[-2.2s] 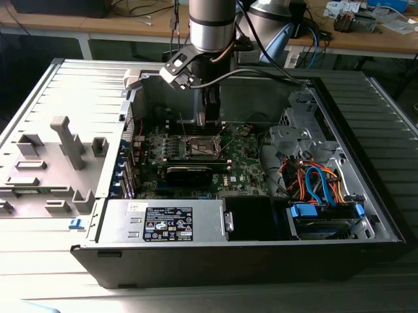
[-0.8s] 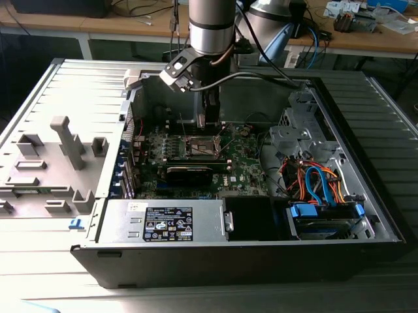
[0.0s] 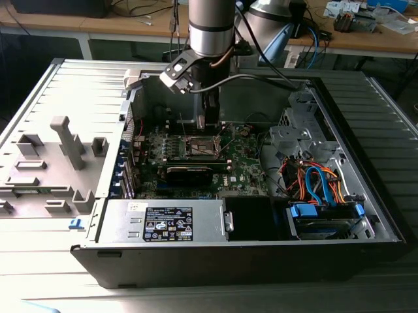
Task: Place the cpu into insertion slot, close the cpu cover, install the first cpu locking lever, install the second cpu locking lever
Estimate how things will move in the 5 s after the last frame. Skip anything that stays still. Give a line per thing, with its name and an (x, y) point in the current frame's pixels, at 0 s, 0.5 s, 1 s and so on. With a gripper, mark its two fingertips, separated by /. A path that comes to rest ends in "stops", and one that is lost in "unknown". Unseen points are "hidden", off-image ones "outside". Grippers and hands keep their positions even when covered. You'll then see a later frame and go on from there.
square CPU chip: (204, 123) (203, 124) (203, 125) (203, 126) (202, 127) (201, 129) (201, 131) (201, 132) stops
gripper: (209, 131)/(207, 118) (209, 131)/(207, 119) (208, 132)/(207, 119) (207, 134)/(206, 121) (207, 136)/(205, 123) (206, 137)/(205, 124) (206, 139)/(205, 126) (206, 140)/(204, 127) stops

